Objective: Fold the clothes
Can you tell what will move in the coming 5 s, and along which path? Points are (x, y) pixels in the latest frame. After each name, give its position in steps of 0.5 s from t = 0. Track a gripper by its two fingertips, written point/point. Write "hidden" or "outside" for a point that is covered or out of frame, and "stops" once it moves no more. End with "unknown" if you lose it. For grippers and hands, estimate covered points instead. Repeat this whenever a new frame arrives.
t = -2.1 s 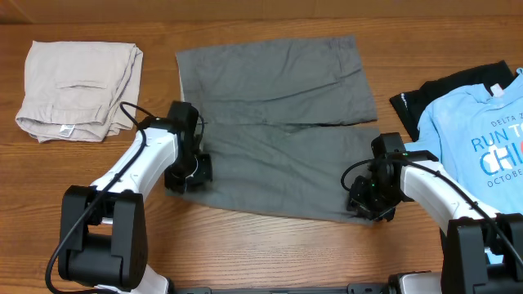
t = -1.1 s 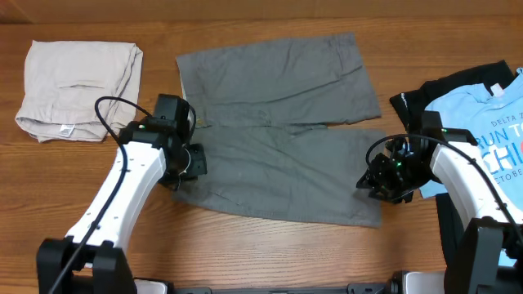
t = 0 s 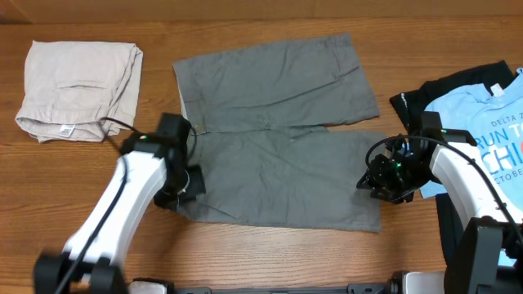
robot's left gripper: (191, 202)/(191, 202) (174, 150)/(191, 145) (188, 138)/(200, 134) (187, 137)/(200, 133) (191, 139)/(199, 137) (195, 138)/(195, 138) (175, 147)/(182, 145) (181, 103)/(181, 103) (206, 117)/(207, 117) (204, 124)/(205, 124) (202, 123)/(202, 123)
robot's right gripper: (358, 187)/(371, 195) (355, 178)/(375, 189) (364, 159)/(397, 174) (364, 158)/(398, 173) (364, 158)/(398, 173) (364, 158)/(398, 173) (364, 158)/(398, 173) (372, 148)/(407, 162) (366, 136)/(366, 136) (362, 135)/(362, 135) (368, 89)/(368, 89)

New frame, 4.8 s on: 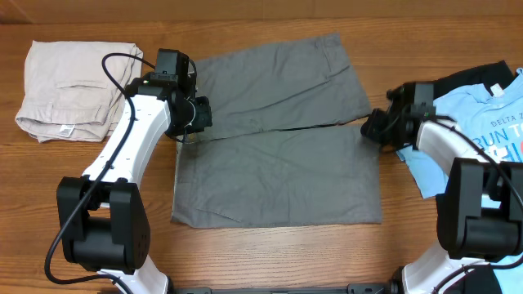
robot's left gripper: (202, 124)/(202, 124) (202, 122)/(202, 122) (196, 122)/(196, 122) (172, 127)/(172, 127) (143, 187)/(169, 178) (161, 207)/(193, 193) (167, 218)/(201, 201) (168, 230)/(196, 207) (175, 223)/(194, 204) (174, 224)/(191, 207) (178, 219)/(188, 209)
robot's right gripper: (366, 126)/(366, 126) (354, 94)/(354, 94) (363, 119)/(363, 119) (399, 109)/(406, 113) (392, 197)/(402, 204) (365, 217)/(385, 237) (361, 216)/(377, 235) stops

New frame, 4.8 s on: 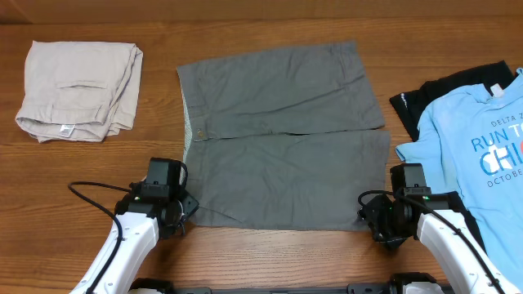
grey shorts: (282, 137) (281, 142) (280, 148) (274, 149) (276, 125) (278, 121) (274, 116) (270, 111) (268, 112) (267, 115) (267, 119)
robot's left gripper: (177, 217)/(187, 206) (183, 216)/(185, 215) (185, 232)/(185, 232) (187, 233)/(187, 233) (178, 182)/(178, 182) (170, 136)/(170, 136) (155, 127)/(155, 127) (156, 113)/(158, 112) (143, 99)/(171, 86) (195, 113)/(195, 113) (195, 130)/(195, 130)
robot's right gripper: (360, 217)/(375, 235) (364, 225)/(373, 235) (381, 221)/(382, 222) (392, 196)/(392, 196) (386, 104)/(386, 104) (360, 62)/(361, 62) (337, 54)/(337, 54) (320, 43)/(322, 44) (299, 47)/(329, 53) (330, 96)/(330, 96) (339, 141)/(339, 141)

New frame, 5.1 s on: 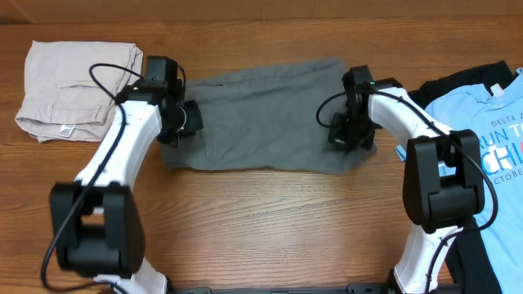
grey shorts: (266, 120) (279, 142) stops
robot's left gripper: (193, 129)/(193, 129) (197, 127)/(197, 127) (213, 113)/(213, 113) (225, 105)/(225, 105) (218, 95)/(218, 95) (207, 83)/(207, 83) (203, 117)/(203, 117) (151, 108)/(179, 105) (151, 121)/(179, 115) (153, 123)/(180, 117) (149, 121)/(183, 114)
robot's right gripper: (341, 152)/(342, 152) (335, 171)/(335, 171) (311, 128)/(311, 128) (306, 114)/(306, 114) (320, 96)/(323, 97) (357, 98)/(362, 99) (354, 111)/(364, 113) (326, 99)/(342, 101) (270, 162)/(270, 162) (264, 180)/(264, 180) (265, 180)/(268, 181)

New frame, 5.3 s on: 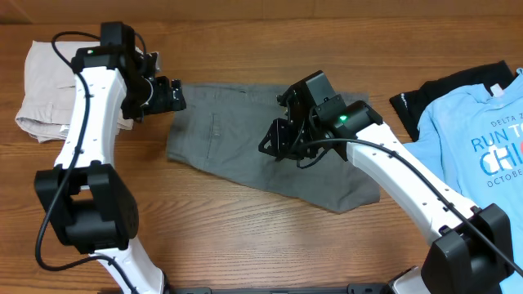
grey shorts: (279, 140) (279, 140) (279, 141) (274, 138) (267, 135) (259, 132) (258, 131) (264, 133) (272, 135) (282, 135) (280, 135)
robot's left gripper: (151, 112)/(185, 105) (175, 125)/(204, 119) (192, 126)/(194, 125) (187, 106)/(188, 106) (195, 82)/(198, 82) (202, 88)/(204, 88) (202, 90)/(203, 90) (213, 93)/(213, 93) (245, 88)/(245, 88) (271, 92)/(275, 91) (285, 91)/(285, 91)
robot's right gripper: (261, 149)/(269, 151) (269, 154)/(278, 155) (272, 152)/(281, 153) (275, 146)/(275, 146) (246, 151)/(246, 151) (225, 167)/(225, 167) (299, 147)/(299, 147) (332, 179)/(332, 179) (332, 179)/(332, 179) (328, 178)/(328, 178) (355, 171)/(355, 171)

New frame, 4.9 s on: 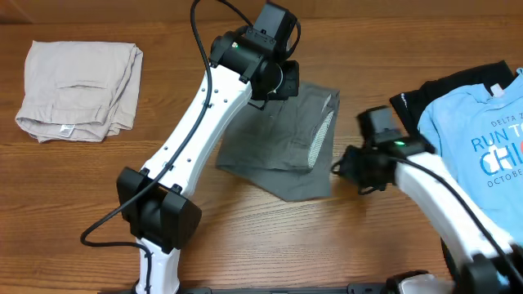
grey shorts: (280, 135) (280, 135) (280, 135) (285, 140) (299, 151) (307, 158) stops
robot's left gripper: (284, 89)/(286, 89) (255, 98)/(255, 98) (202, 106)/(206, 106) (202, 107)/(206, 106) (202, 105)/(208, 104) (201, 105)/(209, 104) (234, 107)/(234, 107) (319, 153)/(319, 153) (334, 189)/(334, 189) (328, 194)/(328, 194) (335, 156)/(335, 156)
robot's right gripper: (347, 175)/(348, 175) (325, 151)/(342, 156) (297, 146)/(310, 154) (300, 153)/(300, 153) (323, 177)/(323, 177) (332, 185)/(346, 191) (343, 116)/(343, 116) (350, 128)/(350, 128) (348, 132)/(348, 132) (348, 132)/(348, 132) (389, 82)/(418, 97)

